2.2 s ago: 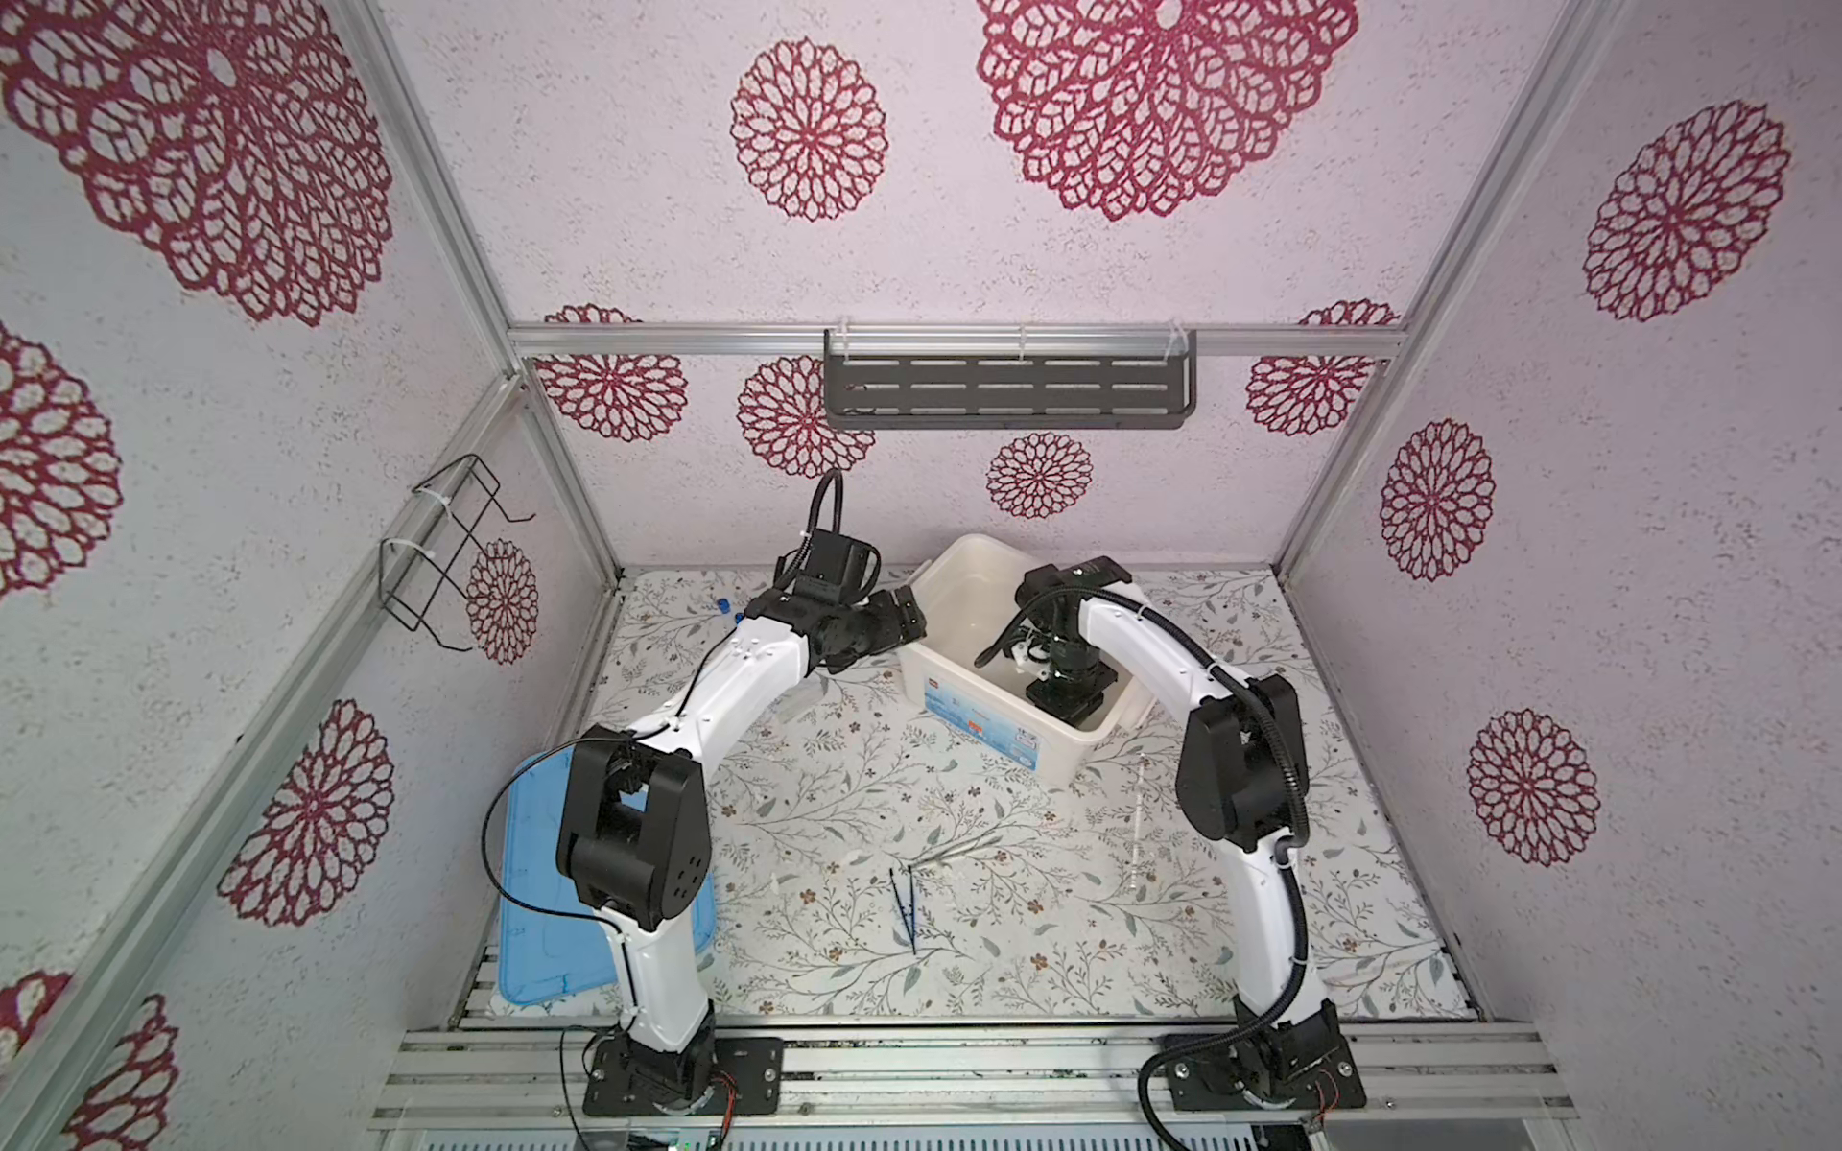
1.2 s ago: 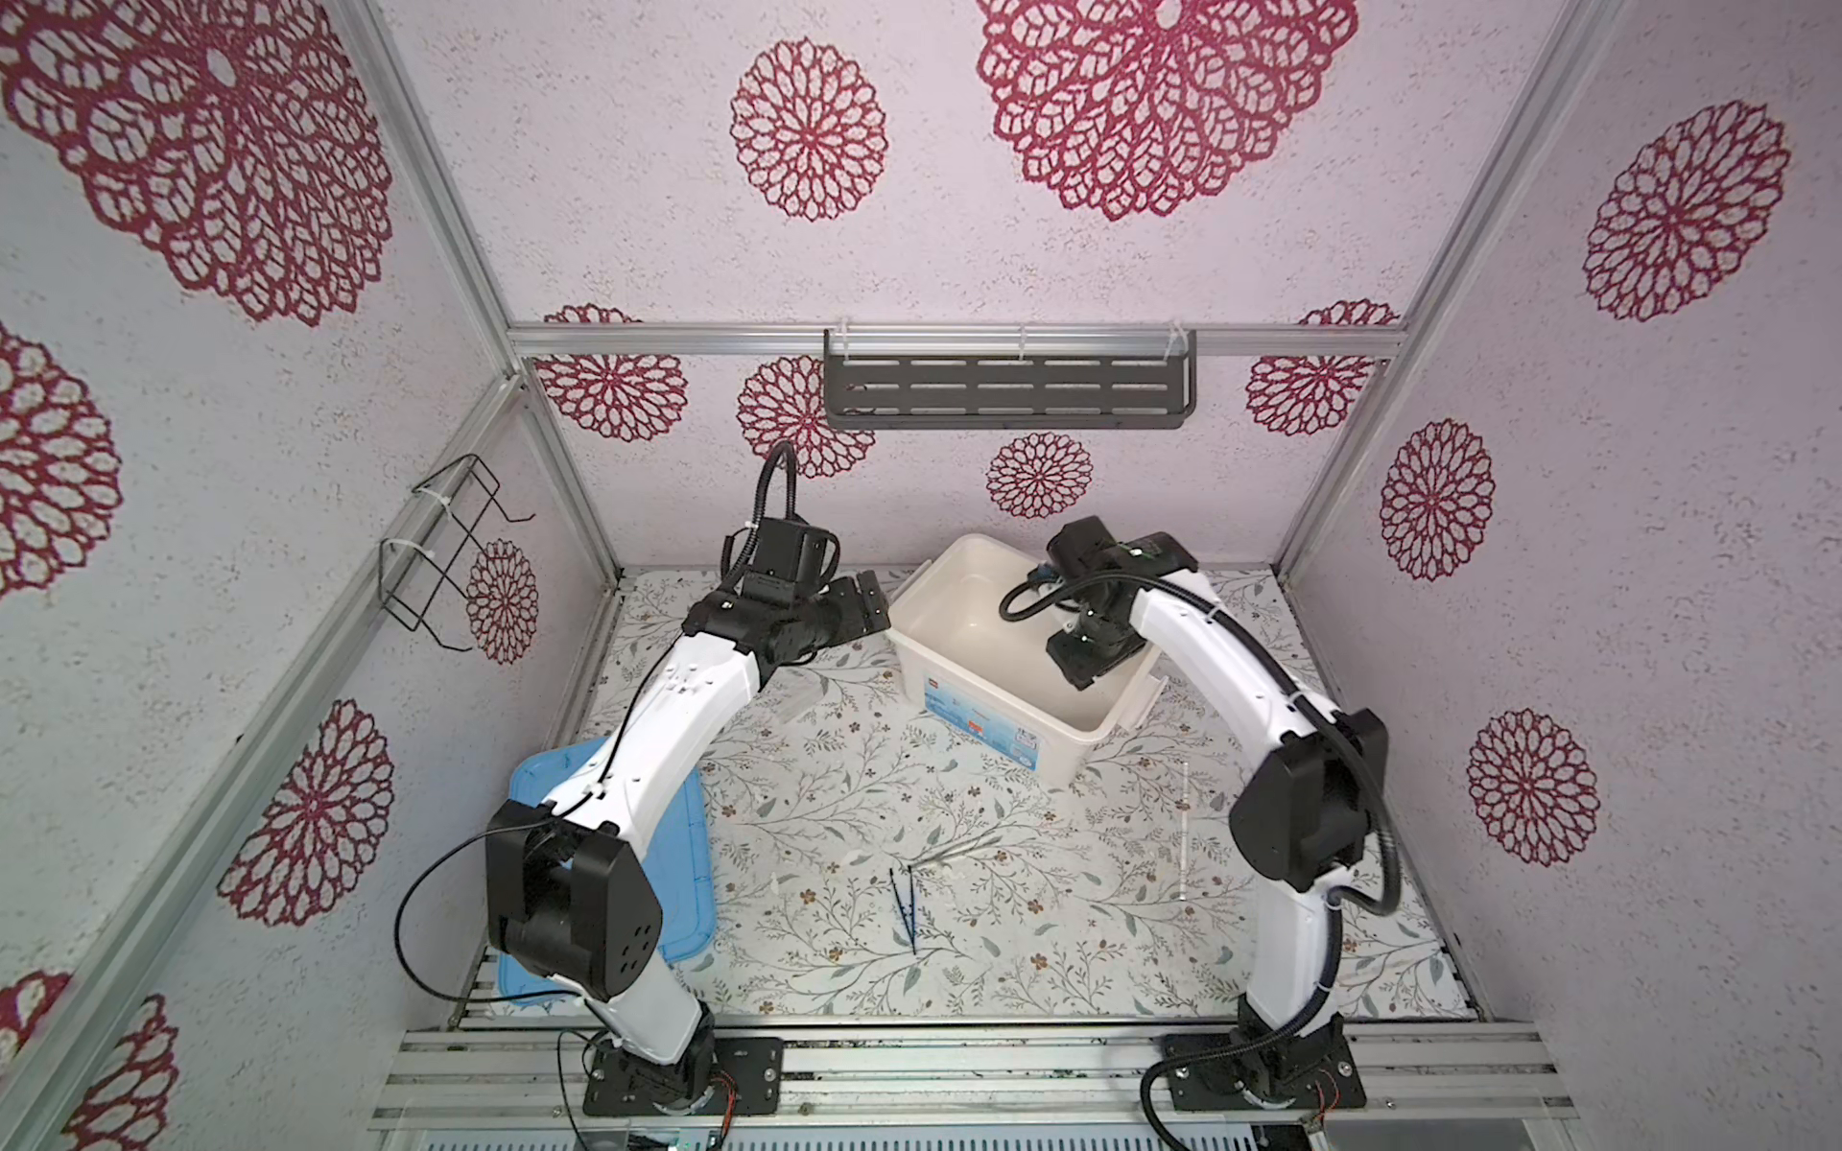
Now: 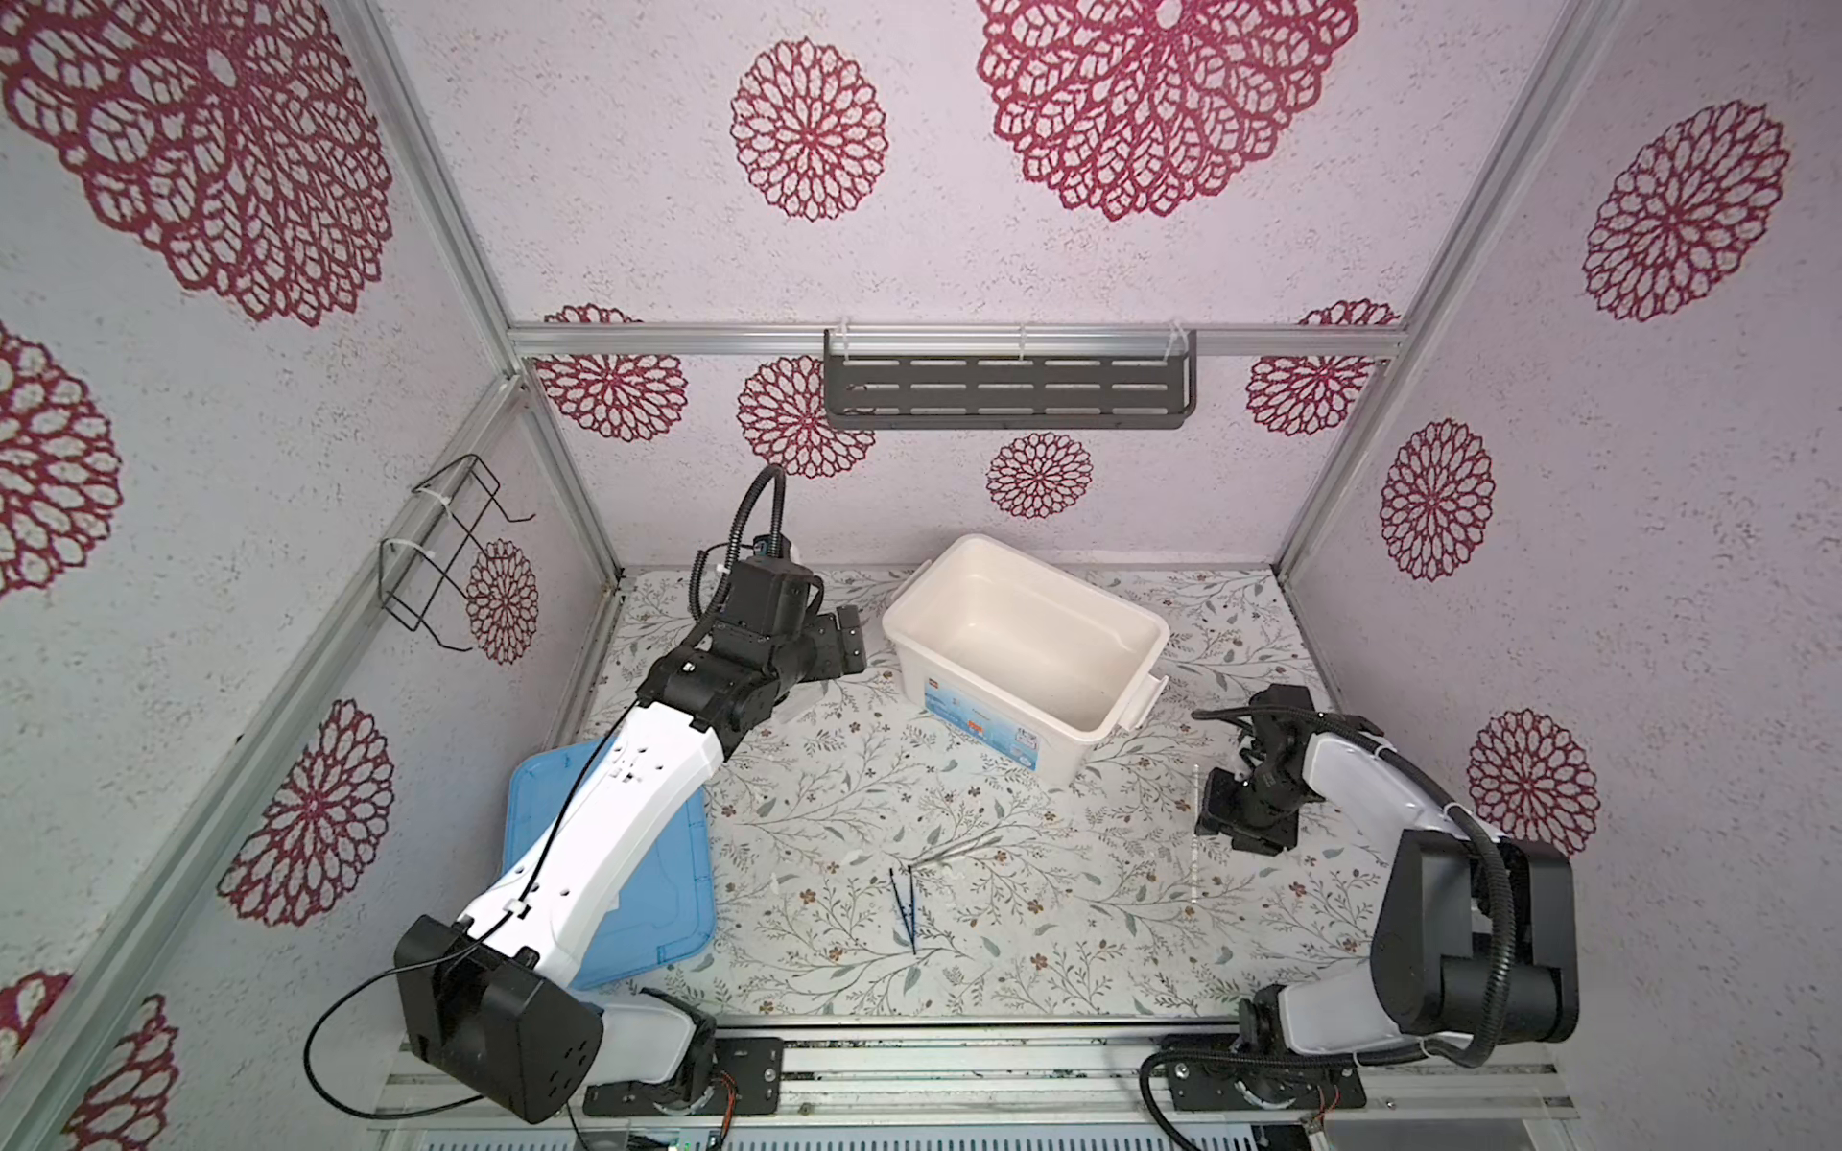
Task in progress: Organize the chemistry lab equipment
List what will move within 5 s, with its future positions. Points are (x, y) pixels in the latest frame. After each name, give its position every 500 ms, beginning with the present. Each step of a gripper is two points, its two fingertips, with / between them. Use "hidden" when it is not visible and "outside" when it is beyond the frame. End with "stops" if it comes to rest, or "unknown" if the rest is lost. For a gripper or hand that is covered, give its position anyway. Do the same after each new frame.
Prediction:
thin white pipette: (1194, 840) (1189, 840) (1189, 840) (1189, 840) (1189, 840) hidden hidden hidden hidden hidden (1082, 826)
robot's left gripper: (781, 637)/(856, 627) (774, 641)/(850, 631) (774, 641)/(851, 632) (766, 658)/(843, 648) (803, 665)/(876, 658) (897, 752)/(960, 786) (937, 784)/(988, 833) (987, 805)/(1018, 876) (1024, 810)/(1043, 873) (1049, 817)/(1064, 862) (1051, 816)/(1063, 845)
robot's right gripper: (1196, 832)/(1231, 845) (1181, 854)/(1207, 864) (1189, 853)/(1196, 855) (1195, 847)/(1198, 849) (1189, 865)/(1193, 867) (1164, 870)/(1167, 873) (1140, 855)/(1144, 859) (1114, 843)/(1116, 847) (1093, 826)/(1094, 829) stops

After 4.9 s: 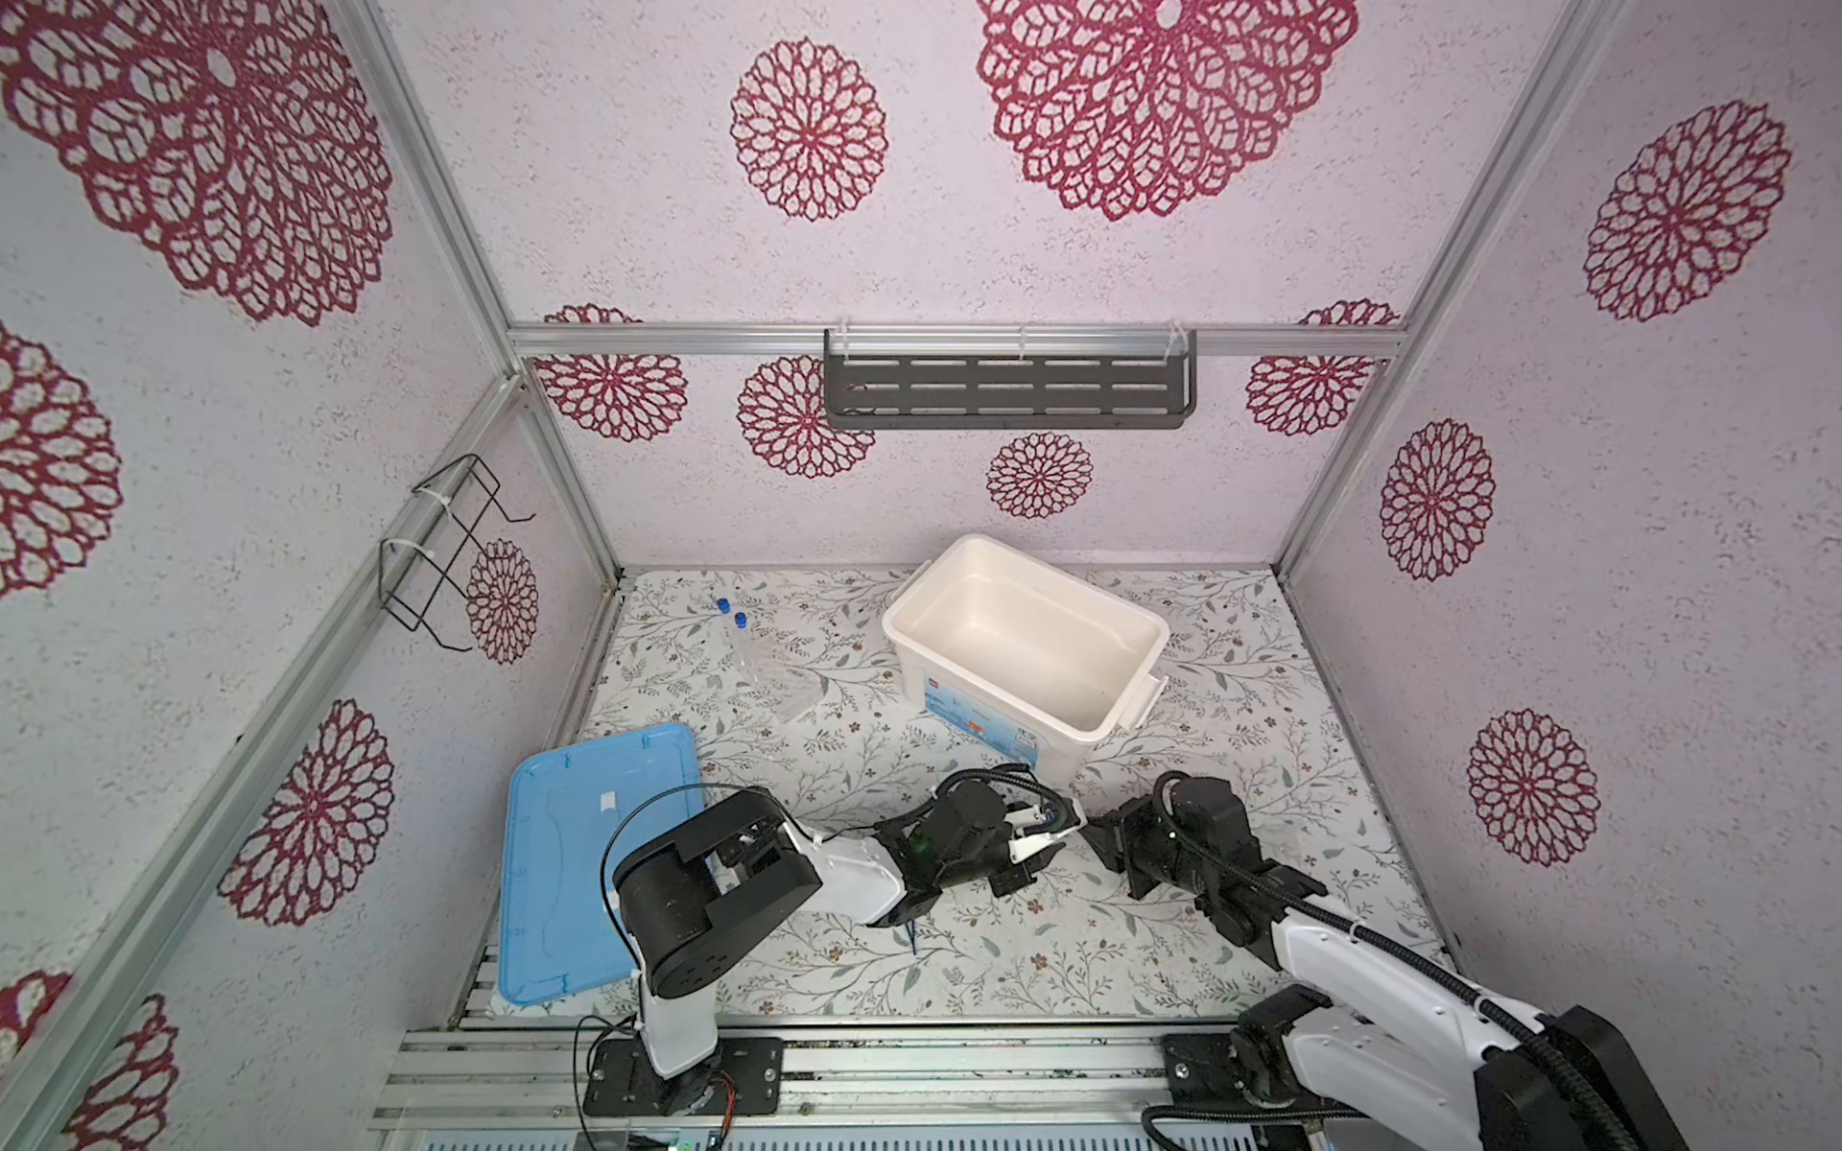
thin white pipette: (1082, 823) (1079, 840) (1068, 834) (1056, 836) (1043, 837) (1039, 841) (1048, 850) (1056, 860) (1053, 867) (1056, 845) (1057, 830)
robot's left gripper: (1052, 820)/(1062, 846) (1043, 799)/(1061, 840) (1006, 765)/(1028, 818) (977, 767)/(997, 820) (966, 771)/(984, 824) (1001, 776)/(1013, 831) (1012, 811)/(1020, 866) (1001, 817)/(1012, 873) (999, 817)/(1010, 872) (1006, 831)/(1015, 885) (1010, 847)/(1016, 890)
robot's right gripper: (1078, 822)/(1079, 826) (1104, 841)/(1113, 877) (1104, 845)/(1115, 875) (1108, 833)/(1112, 858) (1097, 833)/(1097, 837) (1124, 869)/(1124, 871) (1154, 888)/(1158, 910) (1132, 867)/(1138, 891) (1123, 872)/(1124, 878) stops

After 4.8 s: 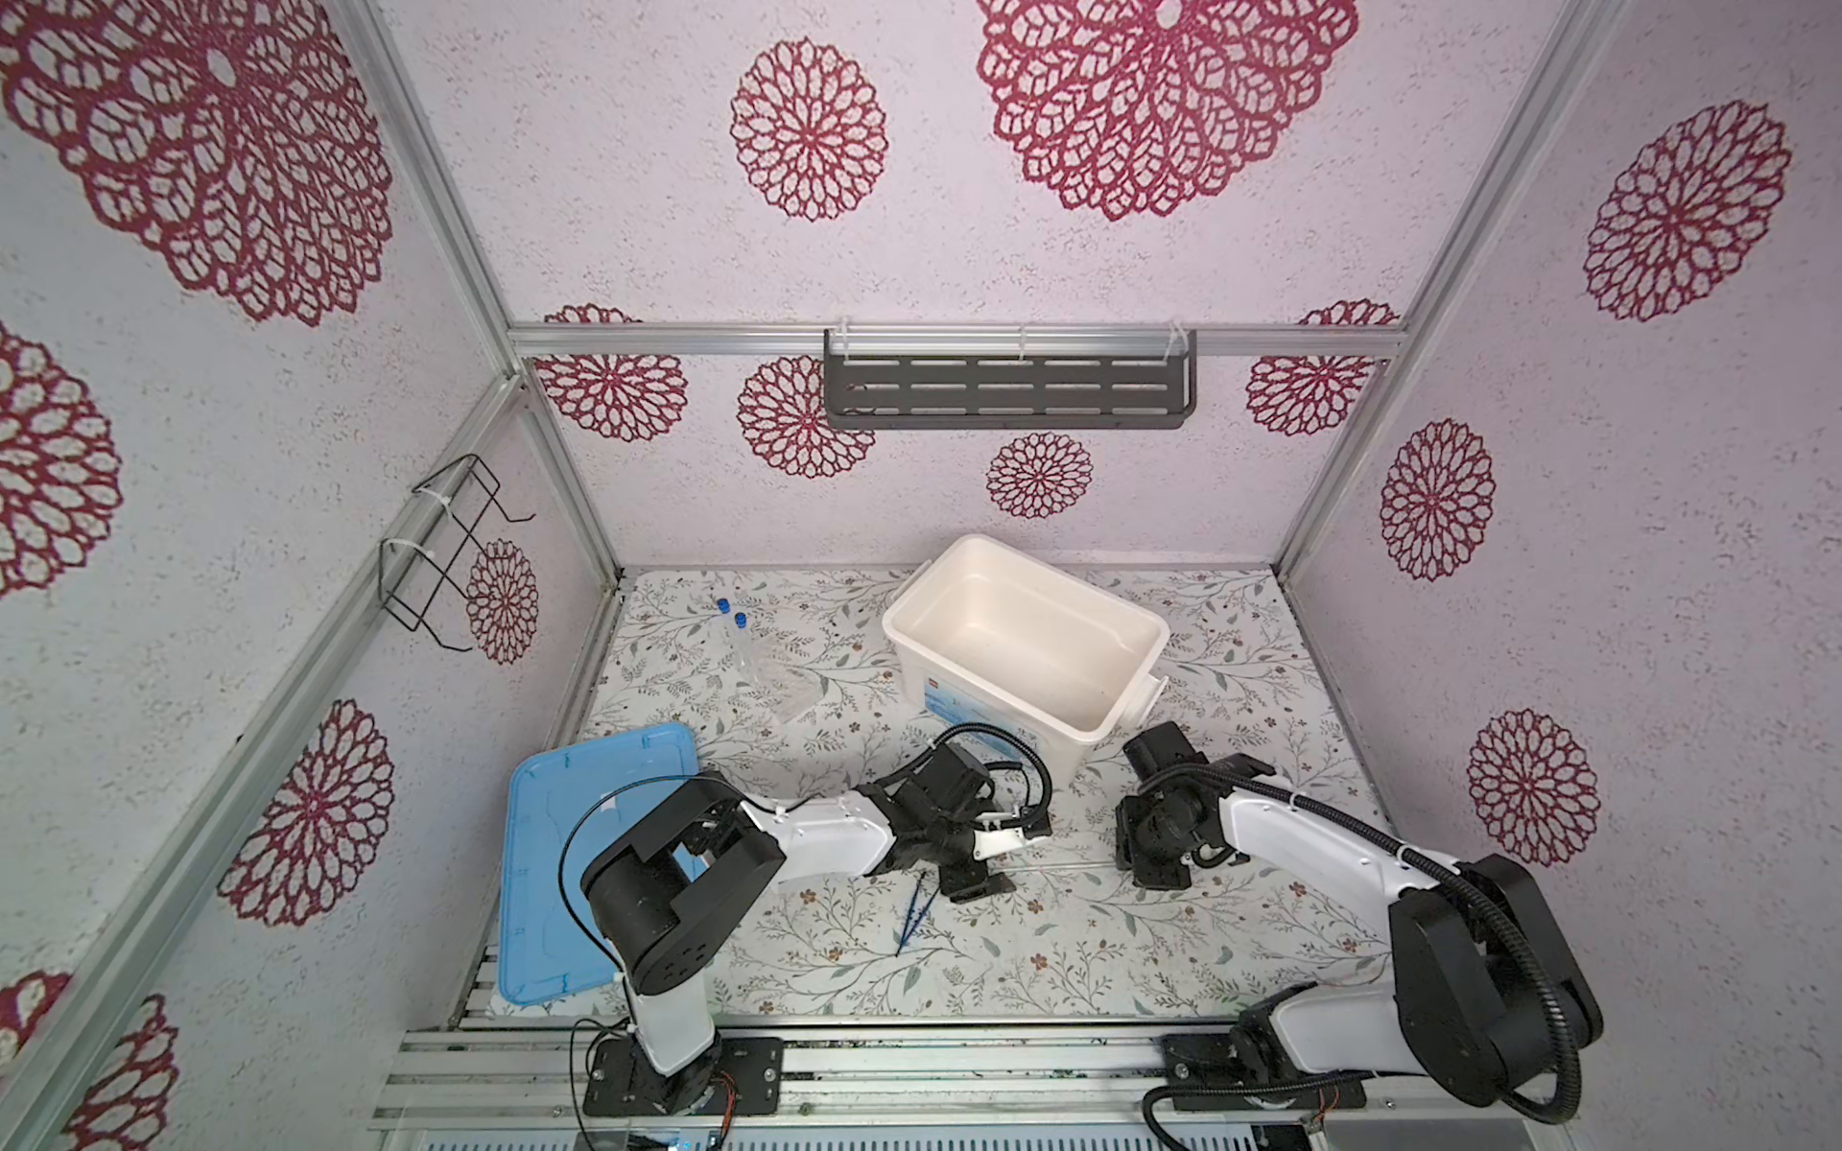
thin white pipette: (1056, 834) (1058, 824) (1056, 806) (1050, 794) (1053, 791) (1052, 801) (1058, 817) (1069, 841) (1066, 849) stops
robot's left gripper: (1005, 840)/(1012, 890) (1018, 842)/(1024, 885) (1021, 849)/(1025, 872) (1008, 796)/(1021, 833) (994, 787)/(1009, 821) (997, 805)/(1002, 816) (1004, 837)/(1006, 842) (1023, 857)/(1024, 862) (1029, 852)/(1032, 865) (1020, 838)/(1029, 872) (1012, 840)/(1022, 879)
robot's right gripper: (1122, 864)/(1122, 867) (1118, 853)/(1118, 856) (1123, 853)/(1125, 870) (1164, 856)/(1170, 887) (1190, 883)/(1201, 922) (1199, 856)/(1214, 894) (1180, 853)/(1196, 903) (1125, 841)/(1133, 885) (1113, 836)/(1119, 868) (1114, 849)/(1114, 853) (1112, 849)/(1112, 852)

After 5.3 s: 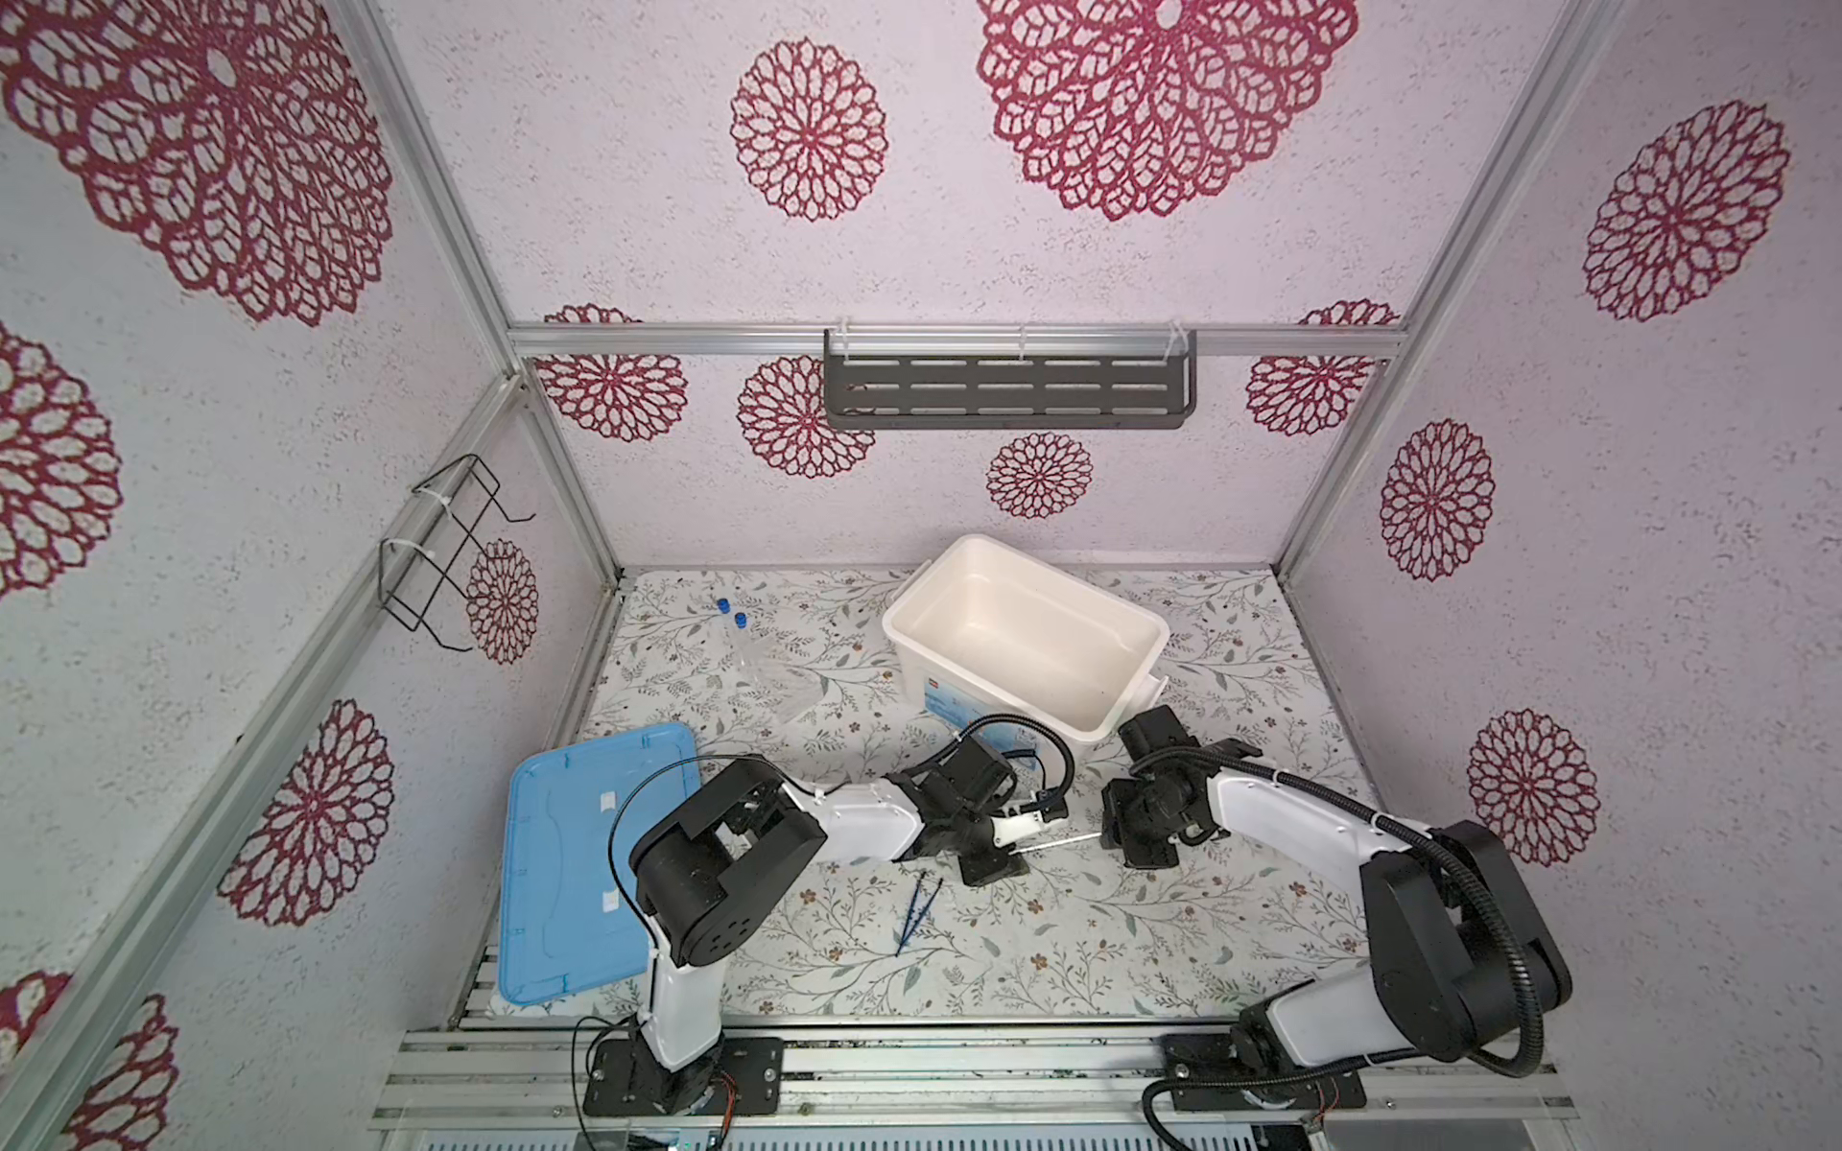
thin white pipette: (1050, 846) (1059, 843) (1076, 846) (1071, 848) (1068, 849) (1068, 849) (1068, 849) (1068, 851) (1041, 848) (1007, 842) (973, 837)
robot's left gripper: (1017, 838)/(1026, 873) (1021, 850)/(1024, 860) (1026, 854)/(1026, 856) (1011, 811)/(1022, 841) (852, 704)/(908, 736) (719, 717)/(793, 697) (685, 756)/(757, 722) (688, 770)/(757, 733) (732, 776)/(794, 743) (788, 785)/(839, 758) (796, 779)/(845, 754)
robot's right gripper: (1106, 844)/(1107, 847) (1116, 832)/(1118, 845) (1146, 843)/(1159, 888) (1088, 826)/(1118, 865) (1041, 803)/(1076, 787) (1022, 884)/(1017, 841) (1020, 874)/(1009, 834) (1012, 874)/(1008, 860) (1006, 875)/(1005, 871) (948, 855)/(948, 852) (919, 846)/(920, 835)

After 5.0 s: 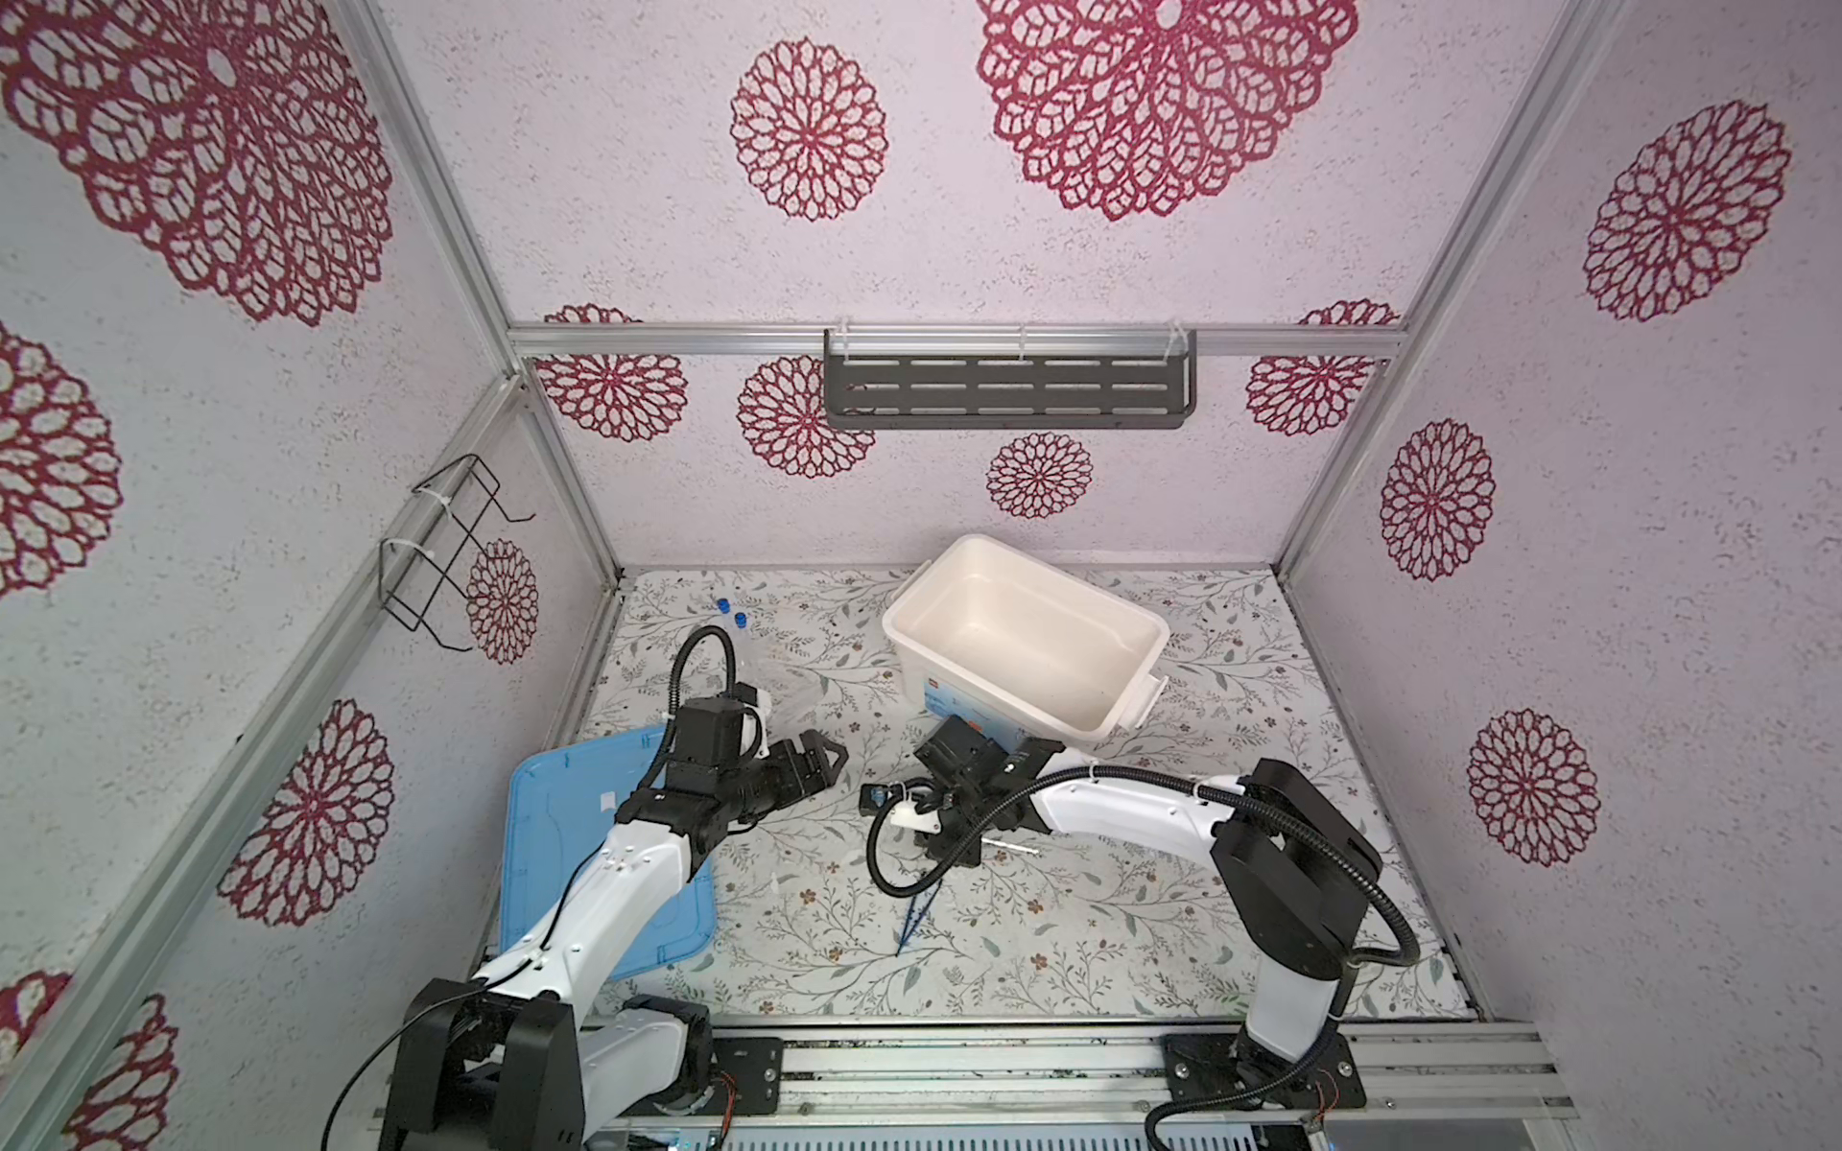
thin white pipette: (973, 837) (973, 820) (958, 814) (947, 819) (938, 823) (936, 821) (931, 821) (923, 823) (916, 828) stops
robot's right gripper: (919, 846)/(920, 835) (978, 841)/(982, 812) (1003, 841)/(1007, 812) (999, 840)/(1000, 834) (973, 842)/(973, 839) (954, 840)/(955, 837) (944, 831)/(945, 829) (911, 826)/(921, 804) (901, 829)/(909, 812) (895, 831)/(897, 828) (892, 823)/(893, 821)

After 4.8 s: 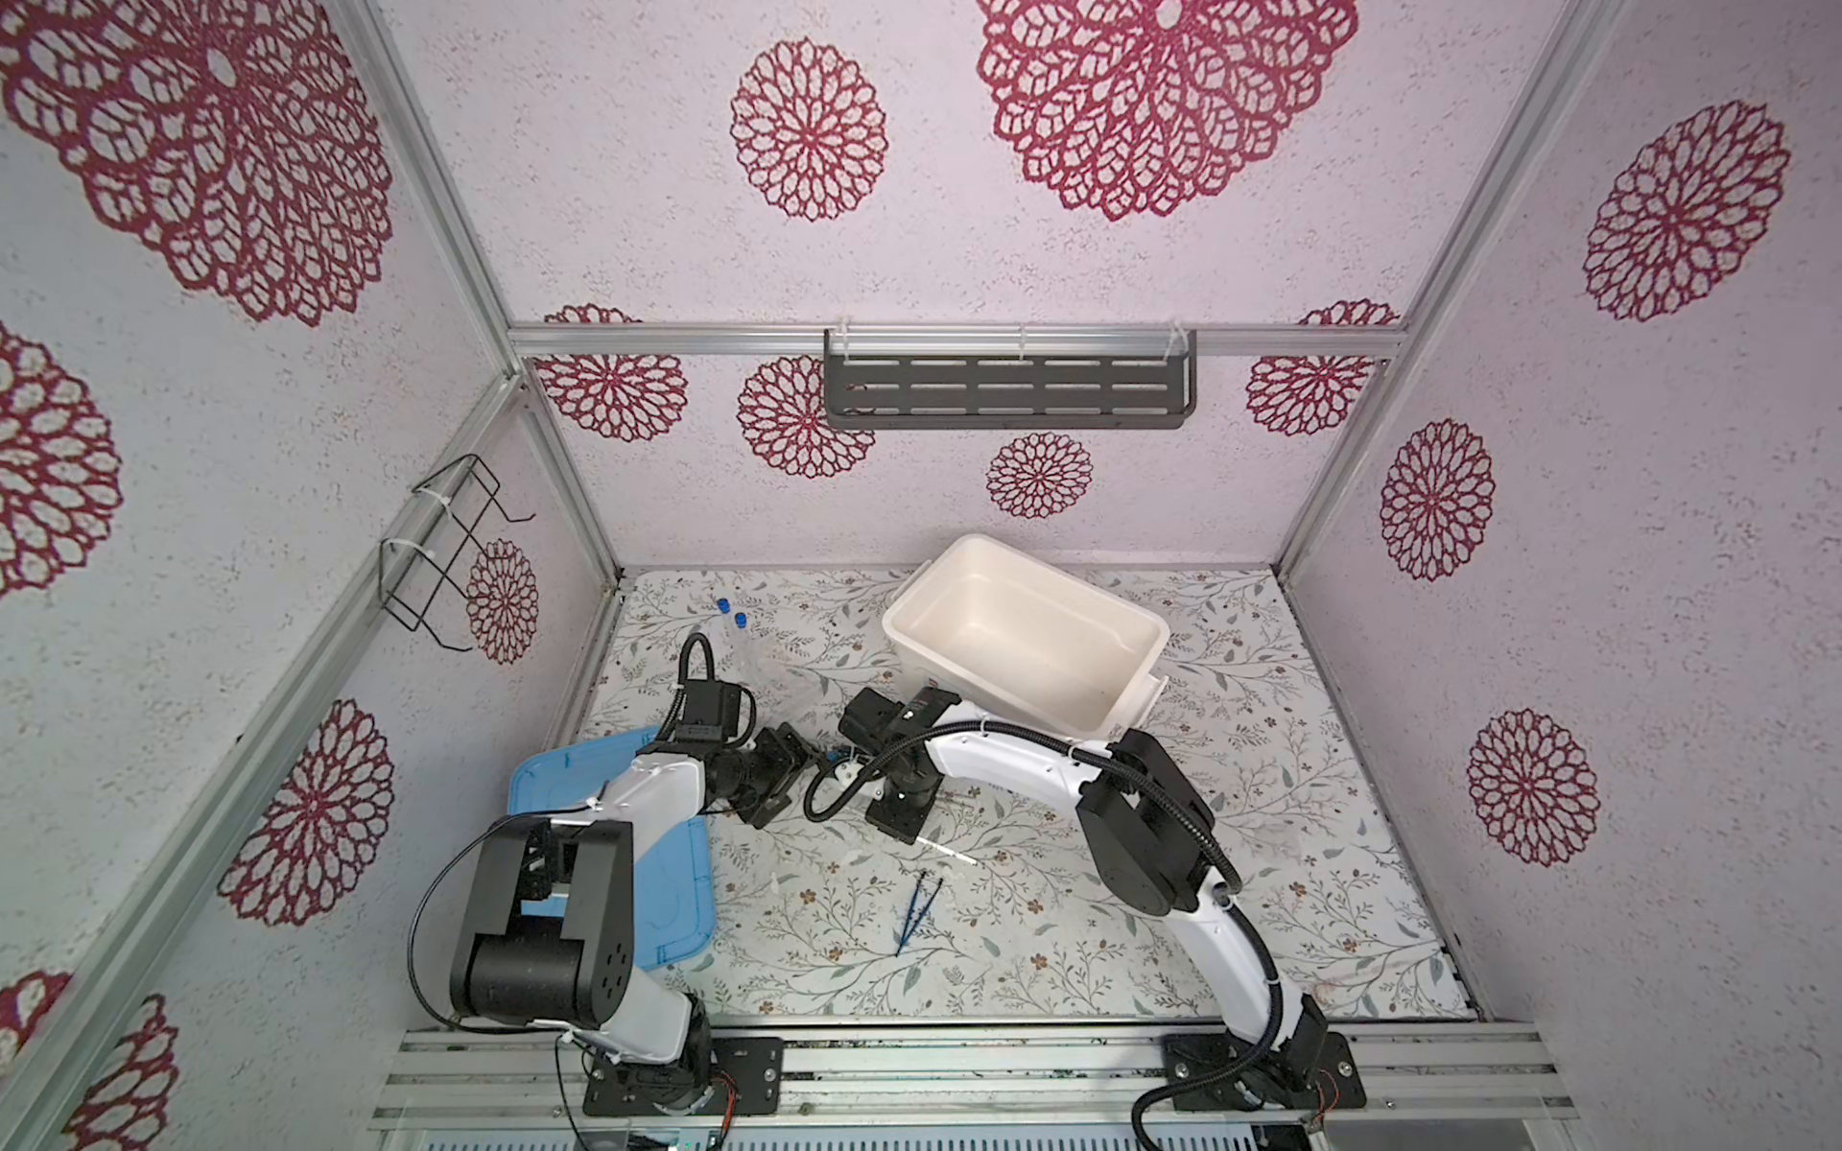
thin white pipette: (910, 834) (910, 834) (910, 834) (905, 832) (901, 827) (899, 822) (896, 816) (893, 813) stops
robot's left gripper: (791, 799)/(822, 756) (796, 804)/(823, 760) (773, 789)/(799, 744) (774, 787)/(801, 742) (785, 791)/(812, 746) (797, 799)/(825, 754) (813, 808)/(842, 766) (832, 805)/(862, 765) stops
robot's right gripper: (895, 829)/(897, 826) (884, 830)/(891, 816) (900, 838)/(911, 820) (957, 872)/(967, 853) (963, 877)/(971, 861) (961, 869)/(963, 865) (950, 857)/(951, 854) (936, 846)/(938, 844) (938, 806)/(954, 784) (913, 808)/(926, 780) (933, 836)/(942, 816)

